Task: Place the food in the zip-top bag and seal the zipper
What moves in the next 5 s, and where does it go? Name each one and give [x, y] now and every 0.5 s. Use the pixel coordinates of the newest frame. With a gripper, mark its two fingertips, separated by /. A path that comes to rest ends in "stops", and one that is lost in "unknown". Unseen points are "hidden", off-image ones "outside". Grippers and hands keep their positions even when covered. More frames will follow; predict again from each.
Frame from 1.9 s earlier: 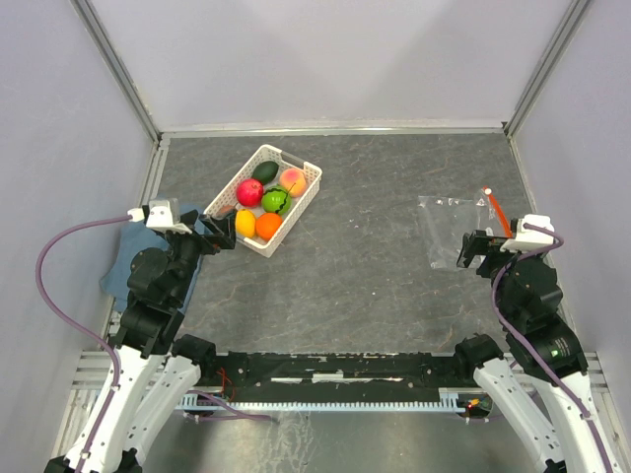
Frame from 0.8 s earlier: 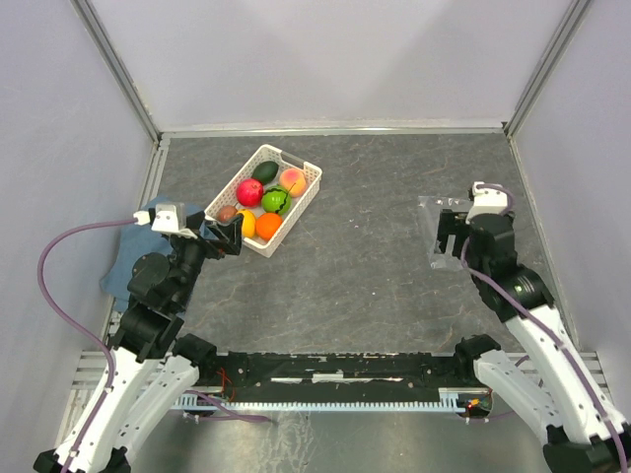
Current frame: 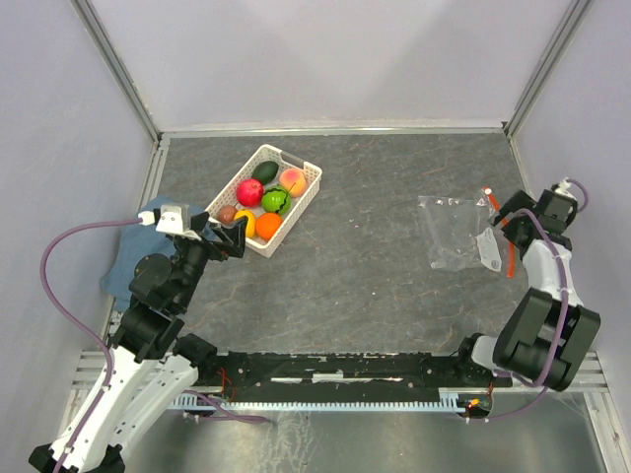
clear zip-top bag with orange zipper: [465, 232] [461, 230] [455, 221] [442, 216] [431, 210] [414, 206] [392, 222] [374, 229] [369, 233] [360, 231] [357, 228]
robot's left gripper: [210, 211]/[246, 215] [211, 212]/[247, 216] [212, 213]/[248, 217] [223, 212]/[257, 218] [259, 207]/[286, 209] [297, 210]/[316, 207] [342, 218]/[360, 216] [360, 207]/[376, 203] [367, 205]/[379, 201] [373, 208]/[376, 207] [370, 208]/[370, 208]
robot's right gripper: [493, 219]/[517, 239] [495, 225]/[511, 246] [496, 228]/[496, 228] [476, 213]/[476, 213] [462, 202]/[462, 202] [449, 196]/[449, 196] [412, 213]/[412, 213] [395, 217]/[395, 217] [384, 221]/[384, 221] [381, 225]/[381, 225] [370, 231]/[388, 222]

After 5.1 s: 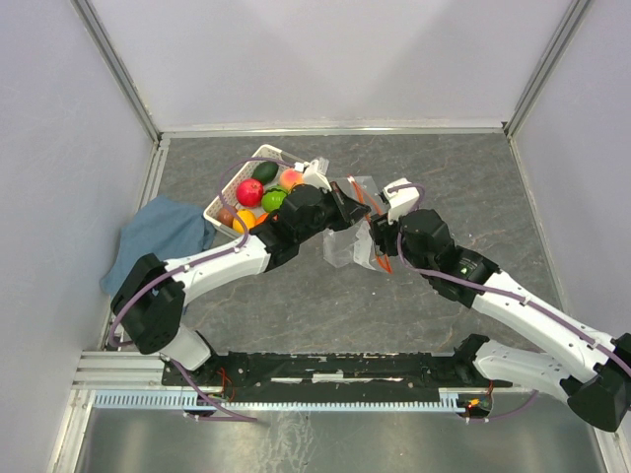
clear zip-top bag with orange zipper: [357, 228] [355, 230] [356, 233] [364, 224] [372, 224] [368, 222] [366, 222] [380, 225] [386, 221] [385, 217] [391, 218]
robot's left gripper: [369, 208]/[369, 208] [364, 212]/[364, 212] [363, 220]/[363, 220] [340, 215]/[340, 215] [339, 224]/[355, 225] [356, 227]/[373, 226] [354, 234]/[354, 234] [344, 234]/[344, 234] [370, 225]/[371, 225] [353, 216]/[362, 215] [336, 203]/[354, 200]
robot's right gripper: [370, 230]/[390, 221] [377, 226]/[397, 219] [380, 230]/[387, 228] [402, 226]/[402, 226] [392, 222]/[392, 222] [381, 221]/[381, 221] [398, 222]/[398, 222] [415, 227]/[415, 227] [413, 228]/[413, 228] [413, 221]/[413, 221] [407, 206]/[407, 206]

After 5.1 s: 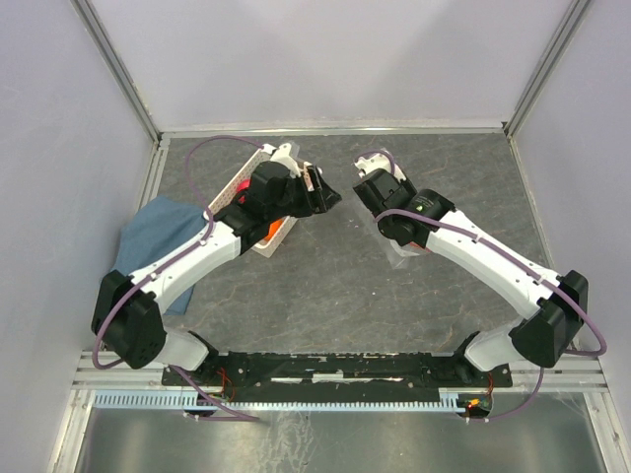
robot's left gripper: [317, 200]/[339, 196] [266, 205]/[293, 196] [258, 219]/[286, 212] [247, 215]/[273, 209] [253, 224]/[280, 220] [257, 223]/[285, 219] [257, 223]/[284, 218] [249, 215]/[280, 216] [253, 211]/[283, 212] [259, 200]/[287, 204] [265, 200]/[292, 205]
robot's right gripper: [417, 203]/[417, 203] [427, 203]/[427, 203] [405, 215]/[405, 215] [400, 224]/[400, 224] [398, 225]/[398, 225] [396, 227]/[396, 227] stops

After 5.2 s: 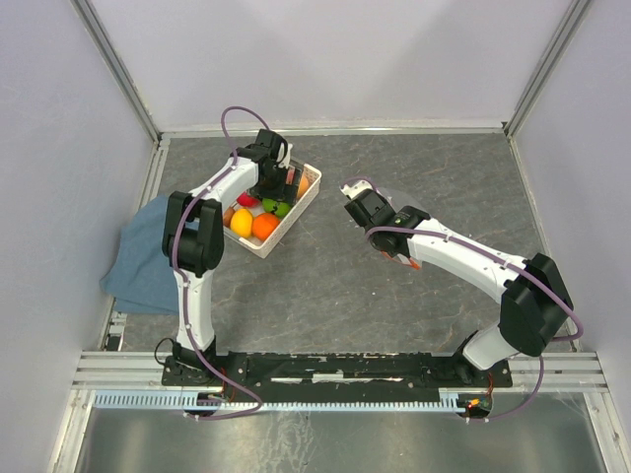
clear zip-top bag with orange zipper: [390, 225] [390, 225] [389, 226] [382, 227] [373, 227] [365, 227] [363, 230] [361, 232] [359, 234] stops
green toy watermelon: [277, 203] [275, 195] [277, 194] [306, 208] [331, 218] [338, 221] [338, 224] [339, 228] [347, 239] [358, 251] [359, 251]
robot's left gripper: [266, 201]/[293, 206] [266, 197]/[292, 201] [266, 194]/[293, 188] [306, 217]/[328, 208] [327, 217]/[345, 207] [331, 222]/[349, 214] [324, 228]/[347, 221] [323, 228]/[354, 226] [324, 233]/[357, 233] [314, 233]/[345, 231] [313, 249]/[331, 247]
robot's right gripper: [393, 230]/[393, 230] [393, 230]/[393, 230] [391, 231]/[391, 231] [382, 229]/[382, 229] [370, 227]/[370, 227] [356, 228]/[356, 228] [351, 227]/[351, 227] [353, 223]/[353, 223] stops

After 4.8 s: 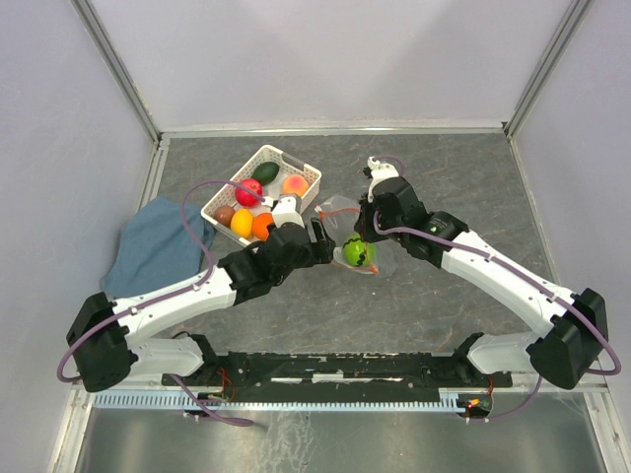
clear zip-top bag with orange zipper: [357, 236] [357, 236] [366, 229] [376, 221] [389, 223] [404, 226] stops
green toy watermelon: [358, 251] [360, 251] [366, 245] [374, 237] [390, 239] [409, 241] stops
robot's left gripper: [306, 245]/[333, 242] [329, 249]/[330, 249] [345, 218]/[345, 218] [348, 220]/[348, 220] [354, 226]/[357, 226] [342, 213]/[369, 217] [291, 198]/[326, 198] [248, 204]/[282, 199] [246, 223]/[275, 211] [250, 231]/[276, 216] [255, 231]/[278, 218]
robot's right gripper: [356, 226]/[356, 226] [362, 224]/[362, 224] [403, 219]/[403, 219] [421, 210]/[421, 210] [428, 211]/[428, 211] [428, 213]/[428, 213] [428, 214]/[428, 214] [424, 215]/[424, 215] stops

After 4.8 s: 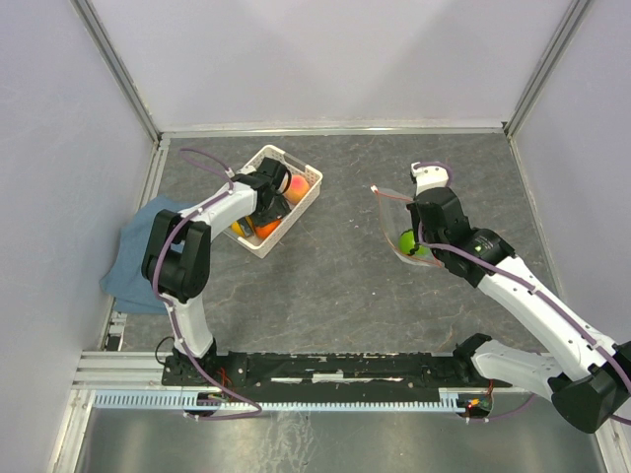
clear zip-top bag with orange zipper: [406, 227] [402, 227] [399, 228] [394, 229] [388, 232] [386, 236] [387, 238] [387, 237] [386, 236] [384, 239] [383, 240]
green toy watermelon: [413, 243] [411, 244] [409, 244] [405, 245] [397, 248] [395, 253] stops
orange toy fruit: [267, 226] [283, 221] [298, 216] [326, 220] [358, 222] [367, 222] [365, 225] [370, 235] [374, 243] [373, 248] [373, 251]
robot's left gripper: [253, 233]/[278, 218] [254, 230]/[277, 216] [266, 217]/[289, 201] [317, 220]/[341, 214] [356, 220]/[379, 221] [359, 220]/[384, 221] [354, 223]/[381, 224] [351, 217]/[378, 209] [349, 218]/[379, 208] [339, 226]/[371, 219] [321, 247]/[349, 243]
robot's right gripper: [421, 218]/[421, 218] [420, 218]/[420, 218] [414, 219]/[414, 219] [405, 218]/[405, 218] [398, 221]/[398, 221] [392, 223]/[392, 223] [390, 224]/[390, 224] [385, 224]/[385, 224] stops

